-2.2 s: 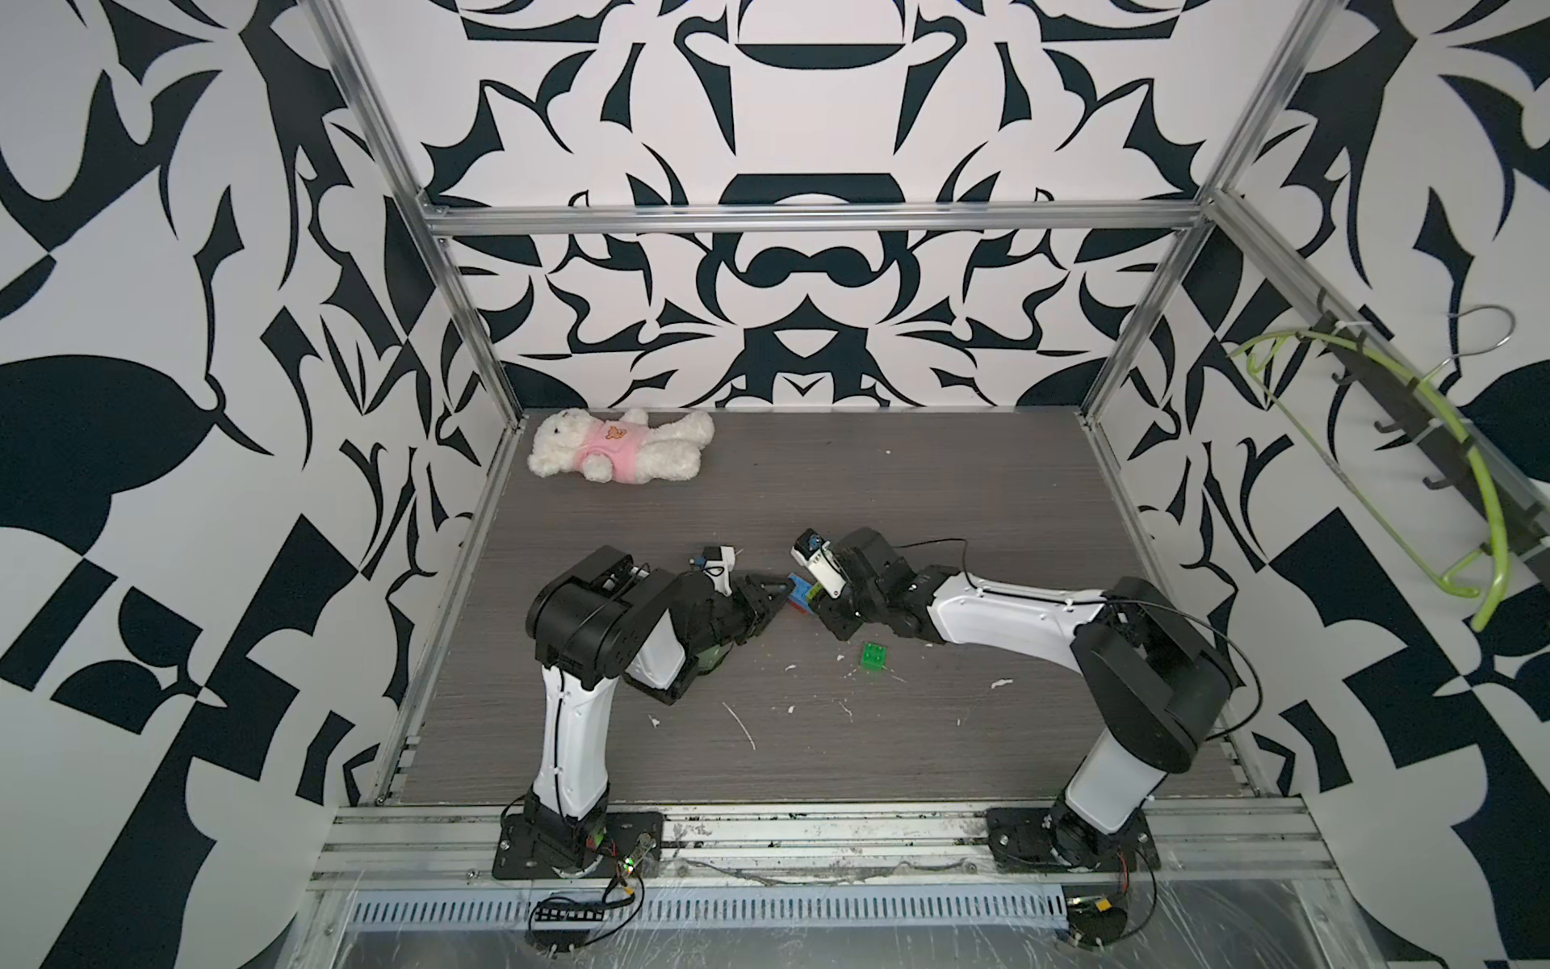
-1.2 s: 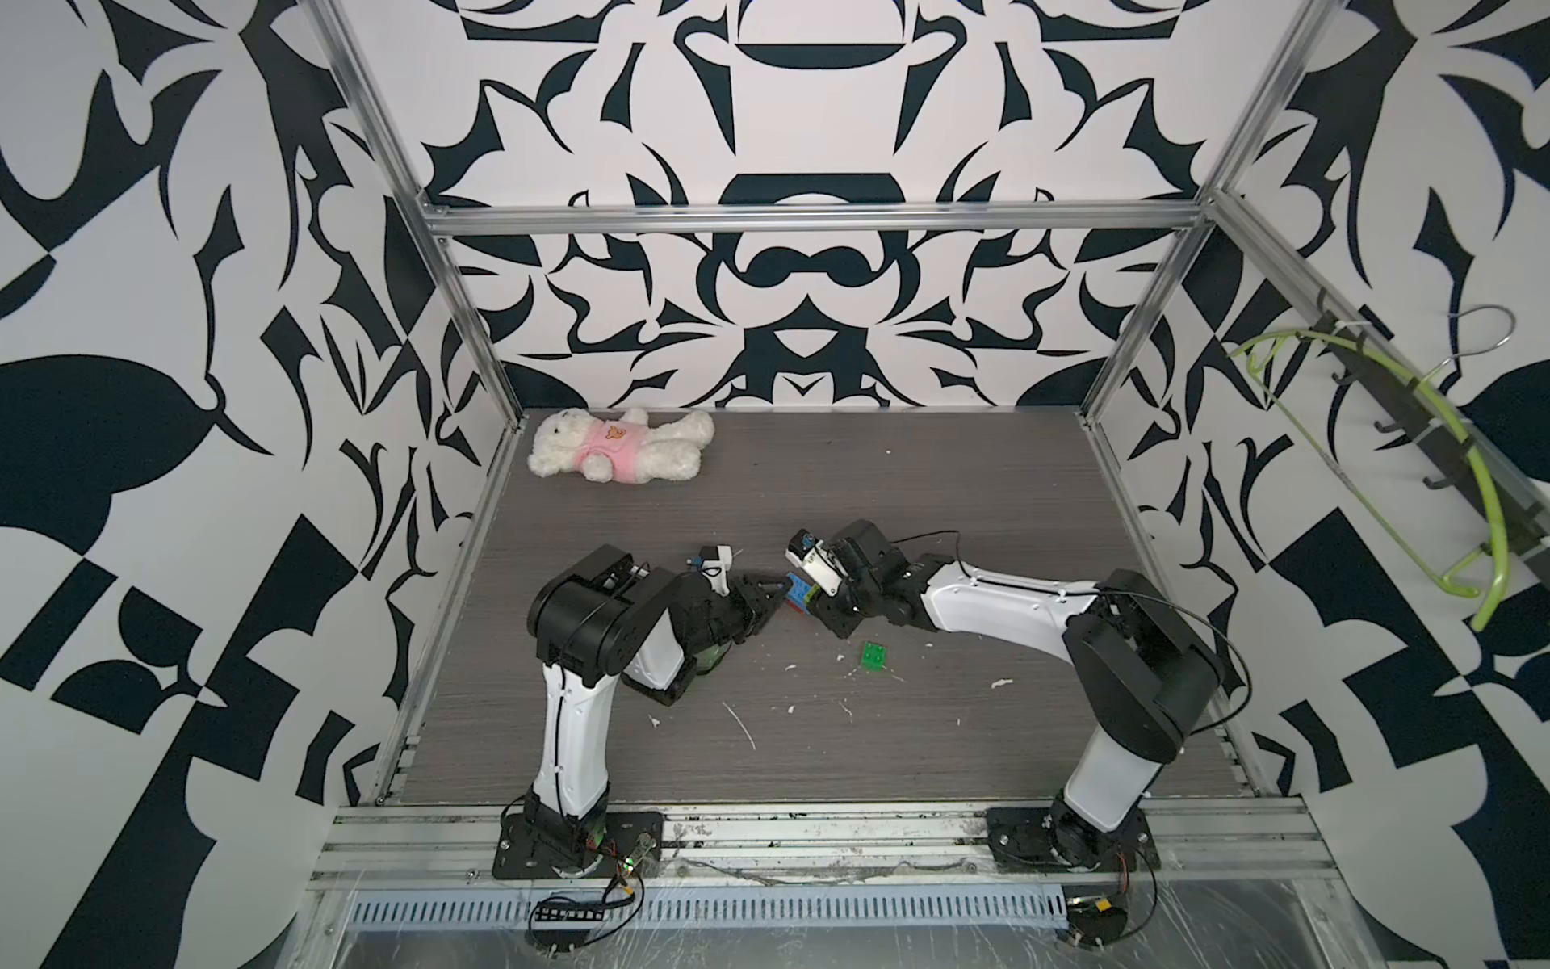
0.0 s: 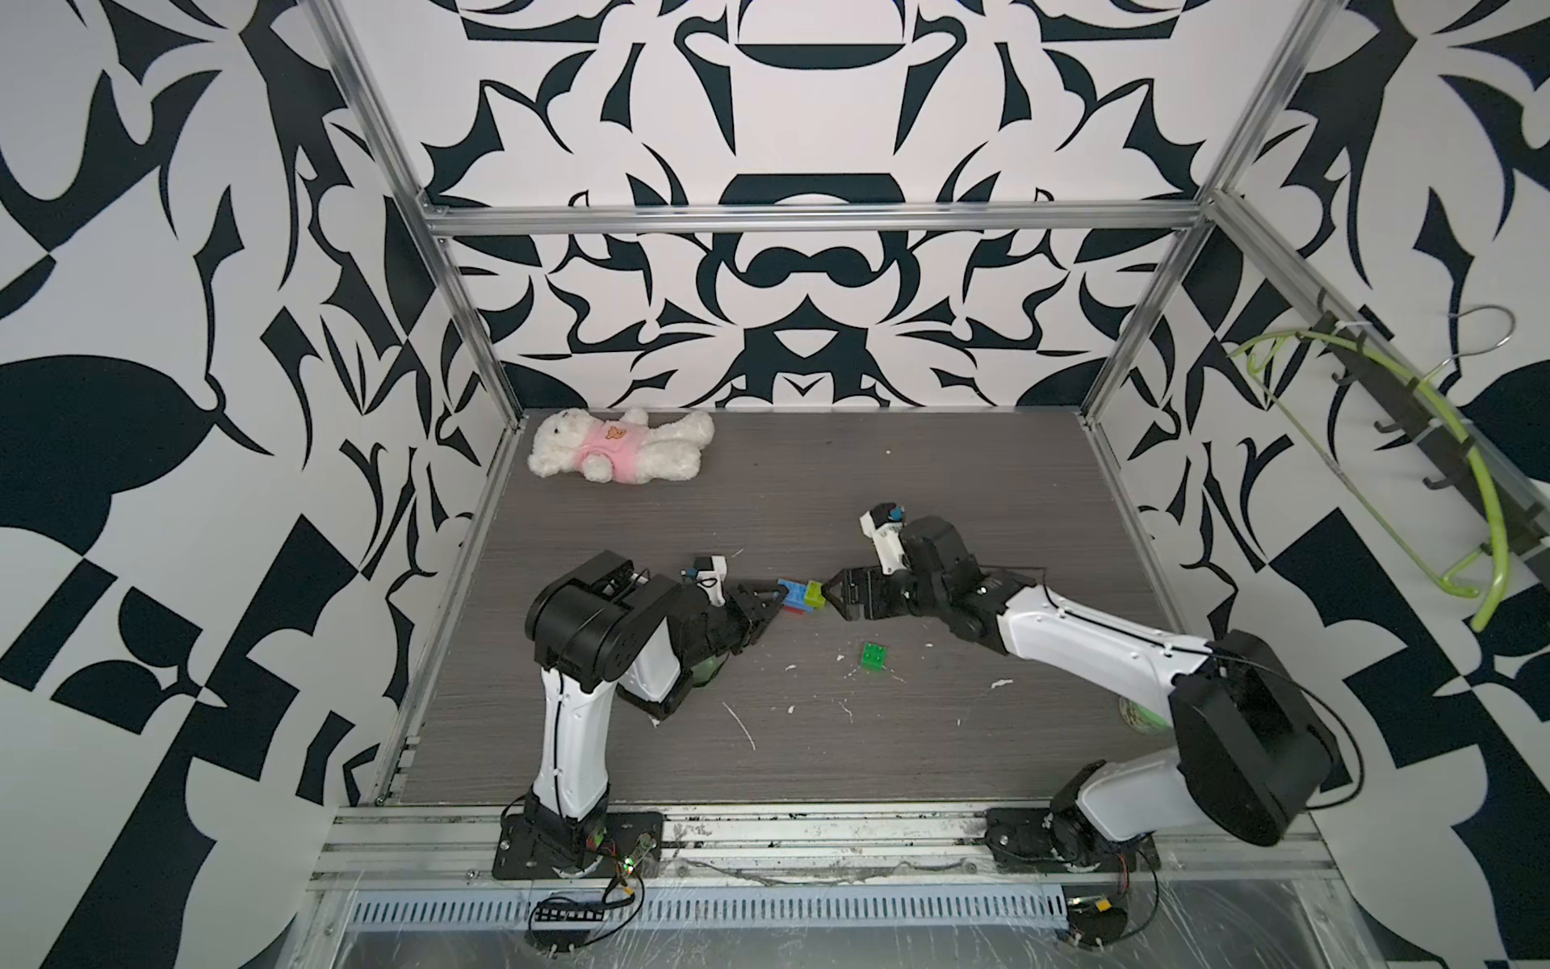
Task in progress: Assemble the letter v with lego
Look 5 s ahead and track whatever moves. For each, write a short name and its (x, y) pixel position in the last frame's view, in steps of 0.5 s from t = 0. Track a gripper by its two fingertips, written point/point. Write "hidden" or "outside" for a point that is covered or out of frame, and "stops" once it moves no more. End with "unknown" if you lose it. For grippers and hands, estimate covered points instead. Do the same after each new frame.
dark green lego brick: (872, 656) (865, 667) (857, 678) stops
left gripper: (787, 586)/(782, 603) (794, 597)/(788, 614) (802, 608)/(794, 625) (802, 607)/(795, 624) (804, 606)/(797, 623) (785, 604)/(773, 628) (716, 552)/(716, 581) (703, 572)/(708, 599) (705, 578)/(708, 600) (740, 583)/(740, 603) (779, 590)/(776, 609)

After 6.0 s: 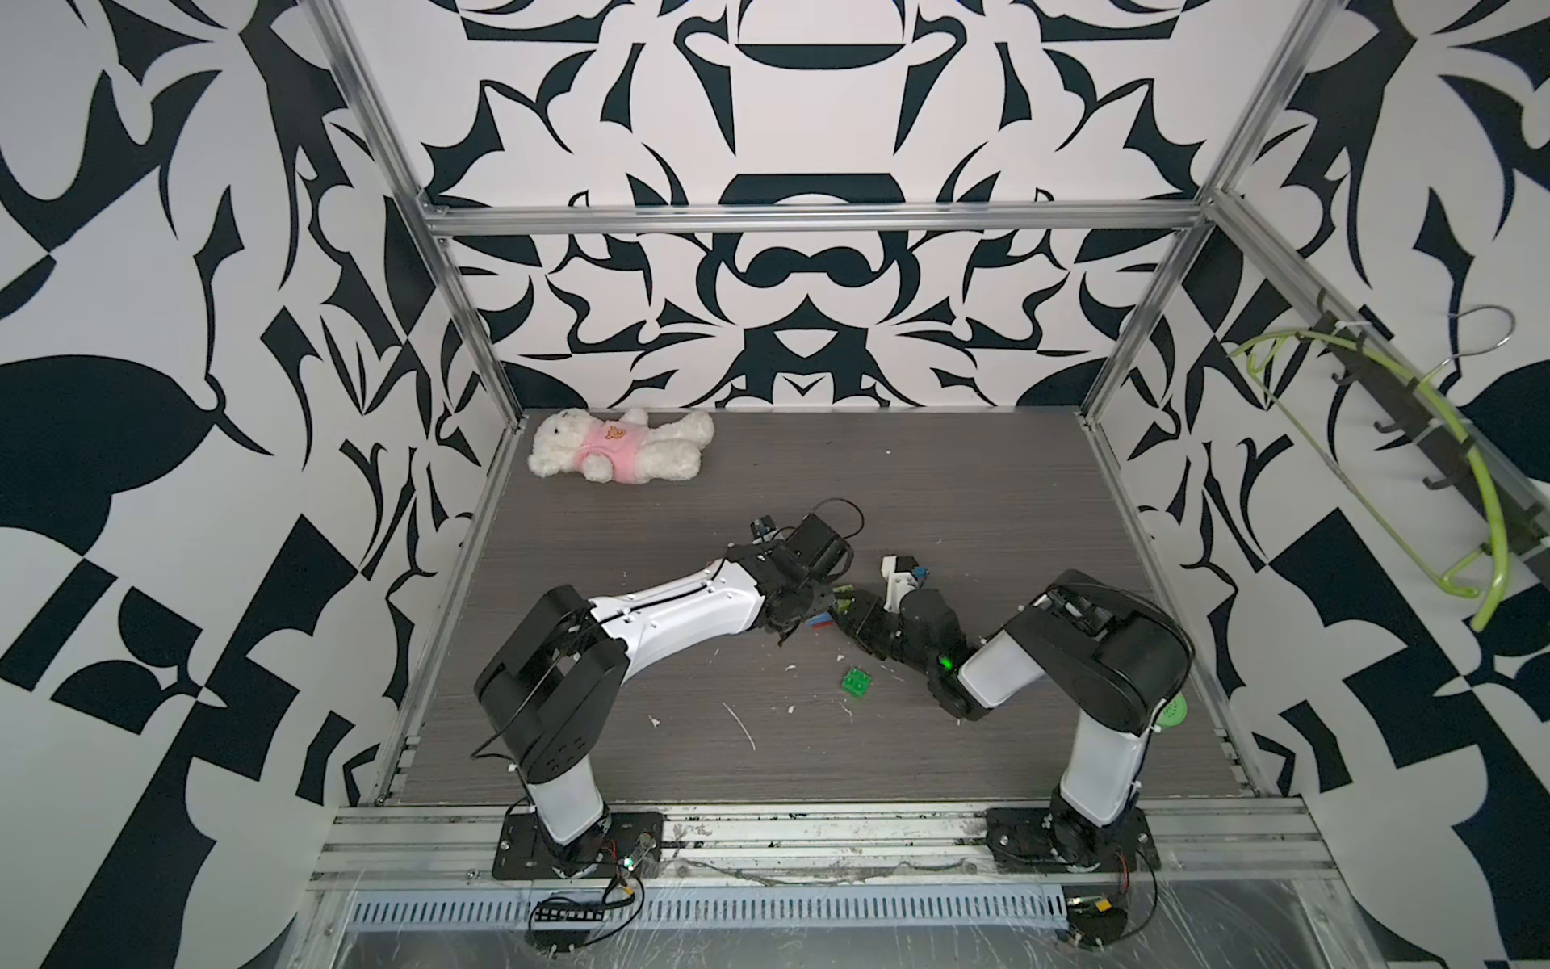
left gripper: (816, 598)/(806, 618) (816, 598)/(806, 618) (816, 598)/(806, 618) (814, 598)/(801, 618) (811, 598)/(799, 618) (811, 597)/(798, 618) (812, 595)/(795, 618) (818, 589)/(790, 616) (828, 569)/(790, 596) (784, 555)/(774, 586) (744, 543)/(760, 579)

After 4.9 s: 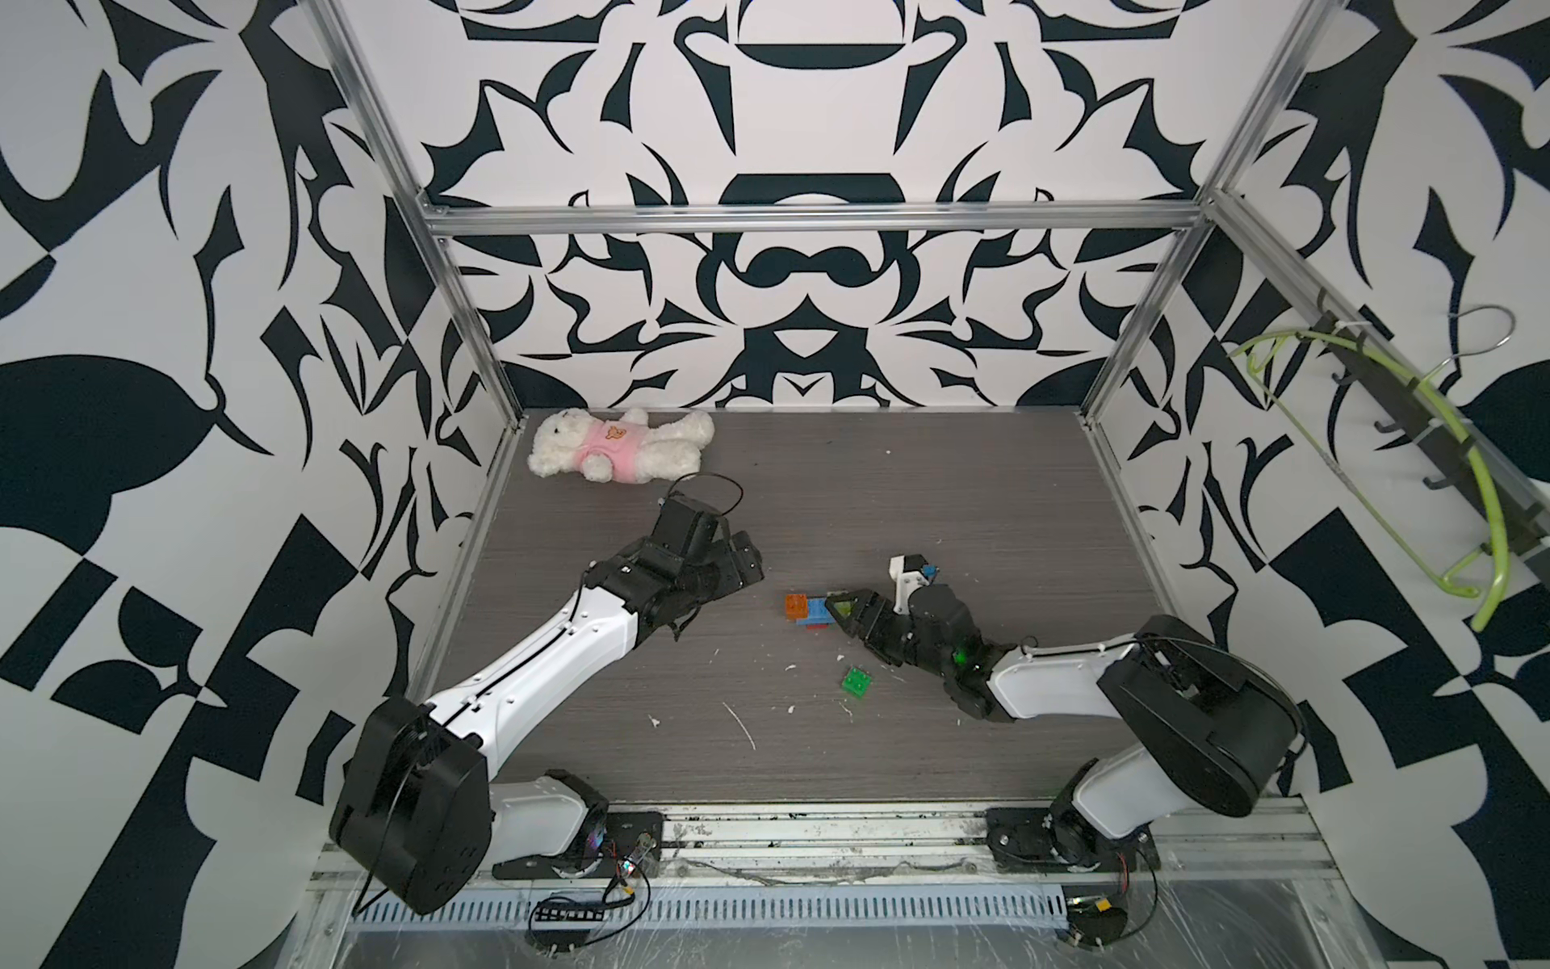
left gripper: (746, 543)/(760, 577) (730, 540)/(754, 567) (736, 551)/(765, 571) (787, 585)/(813, 607) (798, 571)/(820, 593) (783, 552)/(808, 576) (773, 547)/(800, 571) (774, 546)/(802, 571) (756, 540)/(782, 567) (707, 521)/(727, 555) (724, 550)/(731, 574)

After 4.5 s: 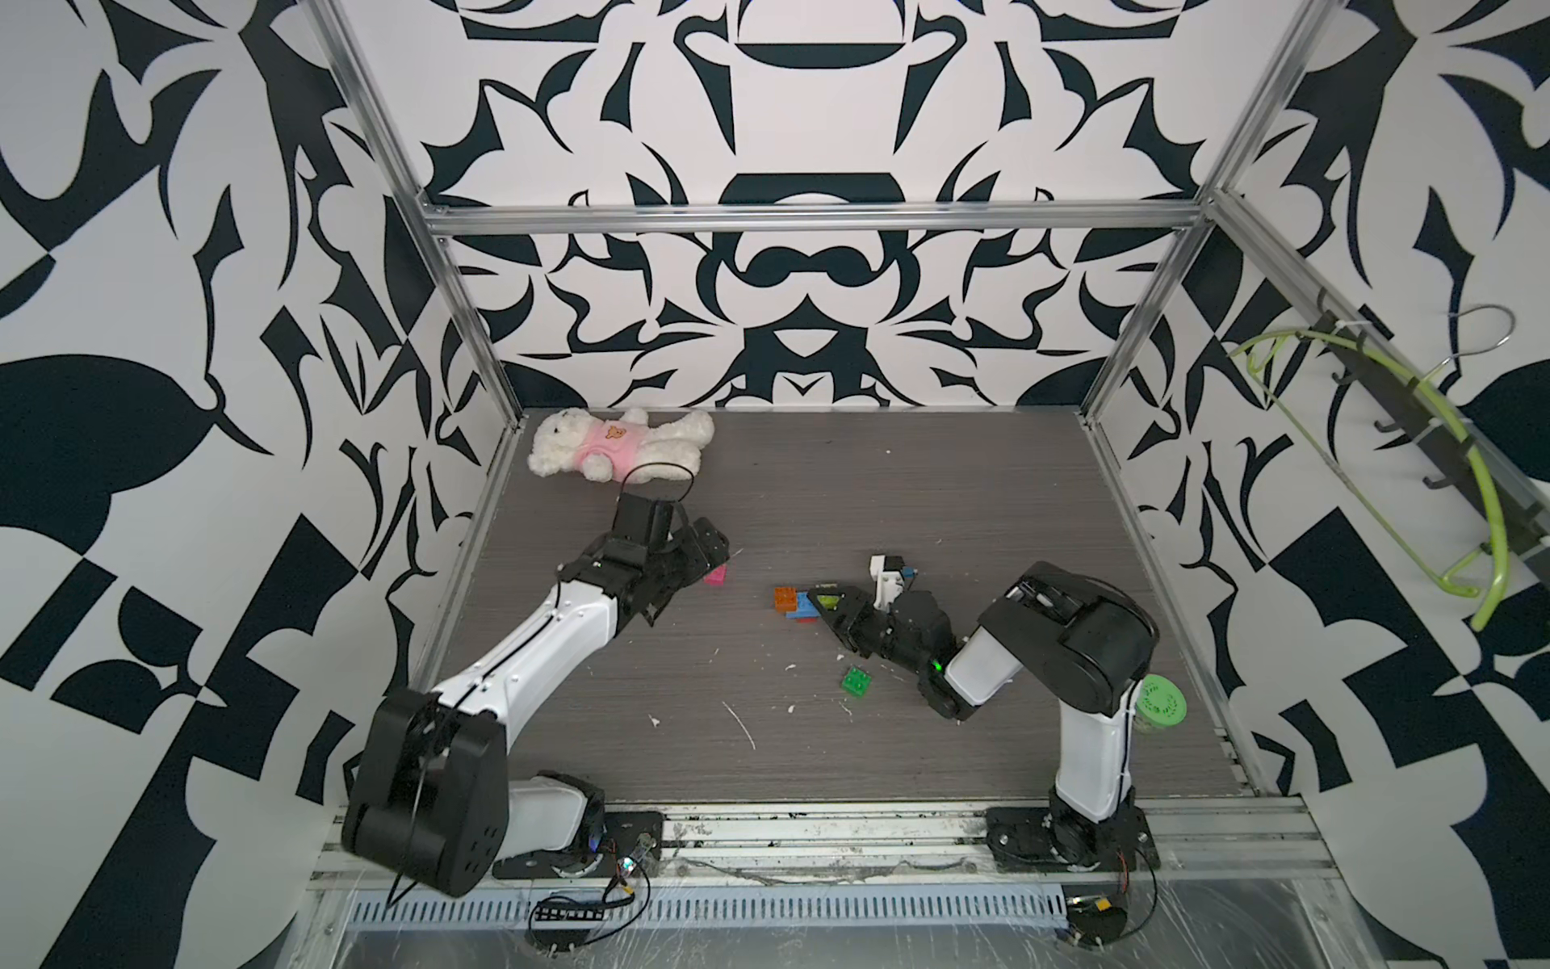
pink lego brick: (714, 574) (714, 574) hidden hidden (717, 574) (725, 573) (739, 569) hidden (790, 598) hidden hidden
left gripper: (707, 521)/(727, 555) (724, 550)/(731, 574) (724, 560)/(731, 577) (727, 560)/(731, 577) (727, 555)/(731, 569) (732, 554)/(736, 569) (762, 559)/(761, 576) (798, 577)/(789, 594) (803, 587)/(793, 604) stops

